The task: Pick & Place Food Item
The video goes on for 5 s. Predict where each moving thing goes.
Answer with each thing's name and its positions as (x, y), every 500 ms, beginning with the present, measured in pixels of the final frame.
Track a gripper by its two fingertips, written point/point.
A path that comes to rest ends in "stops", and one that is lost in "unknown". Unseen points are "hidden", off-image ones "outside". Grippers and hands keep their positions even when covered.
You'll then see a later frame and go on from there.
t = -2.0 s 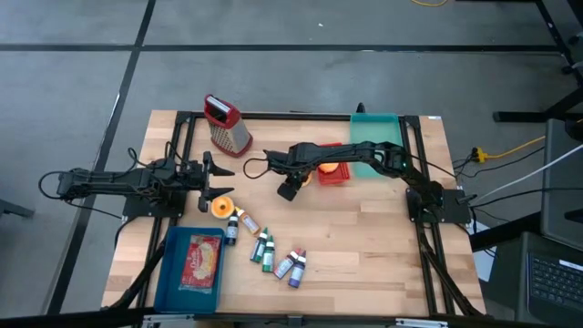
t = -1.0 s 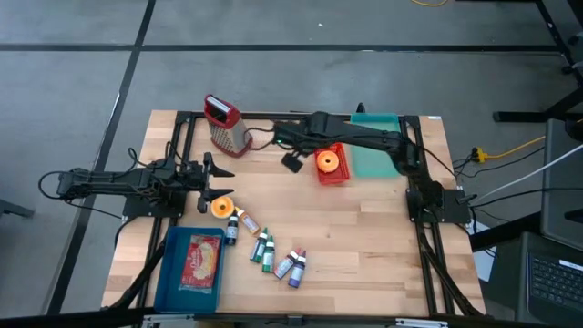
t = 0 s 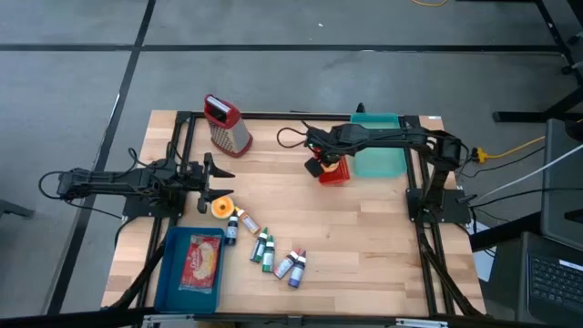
robot's left gripper: (236, 177)/(235, 191) (236, 177)/(235, 191) (236, 177)/(235, 191) (236, 177)/(235, 191) (236, 179)/(235, 192) (232, 182)/(233, 194) (226, 183)/(230, 193) (220, 189)/(225, 198) (209, 194)/(216, 204) (214, 197)/(221, 208) (218, 197)/(225, 208)
robot's right gripper: (323, 159)/(323, 159) (324, 161)/(325, 161) (327, 165)/(327, 164) (317, 168)/(325, 162) (311, 152)/(322, 144) (299, 152)/(310, 142) (300, 153)/(309, 141) (300, 155)/(308, 143) (298, 162)/(305, 149) (297, 170)/(304, 156) (297, 170)/(304, 156)

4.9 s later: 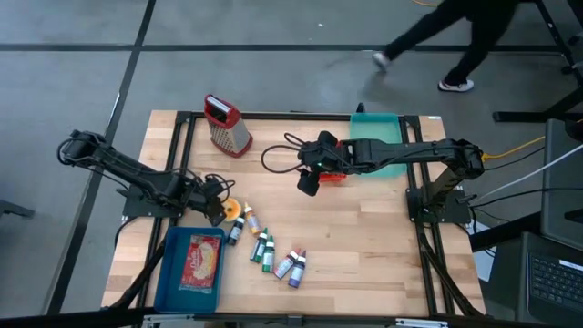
blue frosted toy donut: (230, 210) (230, 210) (232, 208) (237, 204) (248, 191) (259, 172) (266, 159) (273, 156) (283, 156) (286, 157) hidden
robot's left gripper: (217, 198)/(225, 208) (222, 197)/(230, 207) (224, 199)/(231, 209) (233, 198)/(234, 200) (252, 187)/(252, 188) (264, 166)/(264, 167) (265, 149)/(266, 150) (271, 148)/(272, 149) (283, 151)/(284, 152) (283, 149)/(283, 150) (280, 150)/(283, 161)
robot's right gripper: (297, 170)/(304, 156) (297, 170)/(303, 156) (297, 170)/(303, 156) (297, 170)/(303, 156) (298, 164)/(305, 150) (294, 166)/(301, 153) (285, 165)/(294, 153) (276, 162)/(285, 151) (277, 157)/(286, 147) (282, 153)/(283, 152) (291, 146)/(292, 145)

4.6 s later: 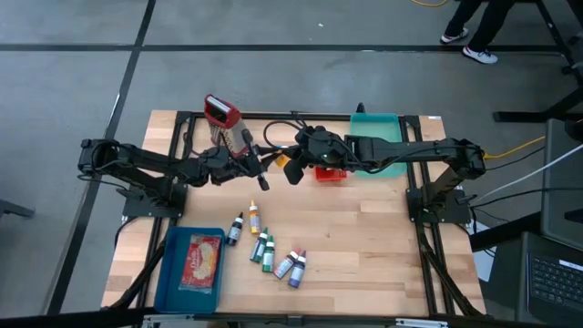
blue frosted toy donut: (286, 157) hidden hidden hidden hidden hidden hidden (327, 157) stops
robot's left gripper: (283, 149)/(284, 151) (278, 147)/(281, 160) (273, 149)/(276, 163) (273, 149)/(276, 163) (273, 150)/(276, 164) (273, 151)/(276, 164) (273, 151)/(276, 164) (268, 142)/(271, 156) (260, 170)/(260, 182) (254, 181)/(255, 193) (256, 187)/(255, 199)
robot's right gripper: (283, 153)/(283, 152) (296, 145)/(296, 145) (327, 141)/(327, 140) (330, 142)/(331, 142) (327, 146)/(327, 146) (318, 164)/(323, 154) (308, 162)/(316, 149) (292, 149)/(301, 134) (291, 185)/(298, 168) (289, 204)/(297, 189) (279, 222)/(286, 211)

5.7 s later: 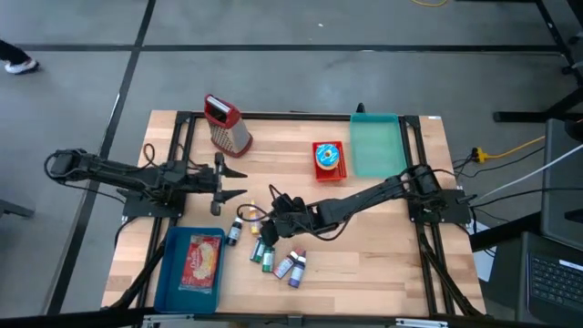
purple food coloring bottle: (297, 271) (297, 271) (297, 271) (297, 271) (297, 271) (297, 271) (297, 271) (297, 271) hidden hidden (290, 247)
robot's left gripper: (248, 177)/(247, 191) (226, 177)/(222, 190) (230, 191)/(228, 201) (229, 193)/(228, 203) (229, 193)/(228, 203) (229, 198)/(226, 208) stops
robot's right gripper: (261, 222)/(270, 215) (256, 217)/(265, 212) (254, 218)/(264, 213) (259, 237)/(268, 232) (256, 274)/(265, 270) (268, 291)/(277, 290) (279, 298)/(292, 298) (287, 279)/(300, 280) (288, 280)/(302, 281) (295, 280)/(305, 280) (292, 269)/(298, 269)

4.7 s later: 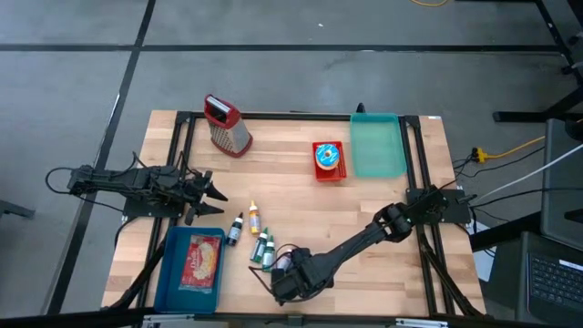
purple food coloring bottle: hidden (290, 247) (300, 218) (301, 180) (285, 188) (244, 209) (225, 229) (226, 234) (238, 260) (234, 236) (224, 198)
robot's right gripper: (295, 279)/(301, 278) (285, 257)/(291, 257) (294, 224)/(301, 224) (293, 186)/(299, 186) (273, 195)/(279, 191) (226, 215)/(230, 206) (209, 248)/(211, 237) (216, 239)/(219, 227) (224, 255)/(224, 241) (224, 239)/(224, 228) (220, 203)/(222, 192)

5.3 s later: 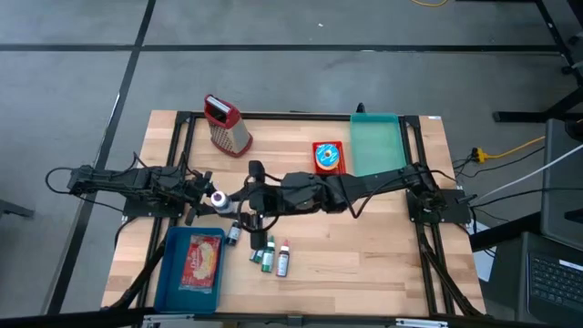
purple food coloring bottle: (222, 203) (223, 205) (225, 207) (232, 211) (240, 220) (290, 201) (347, 167) (371, 146) (378, 141) (383, 138) hidden
robot's left gripper: (228, 202)/(224, 212) (228, 202)/(224, 212) (228, 202)/(224, 213) (228, 202)/(224, 213) (228, 203)/(224, 214) (228, 203)/(224, 214) (229, 201)/(225, 211) (230, 197)/(227, 208) (230, 191)/(228, 203) (230, 186)/(230, 197) (230, 184)/(230, 195)
robot's right gripper: (218, 212)/(219, 200) (216, 220)/(216, 207) (219, 208)/(222, 196) (227, 217)/(230, 205) (230, 230)/(229, 217) (286, 211)/(285, 198) (332, 170)/(336, 160) (357, 141)/(365, 136) (369, 135)/(379, 132) (371, 138)/(379, 138) (358, 136)/(365, 137)

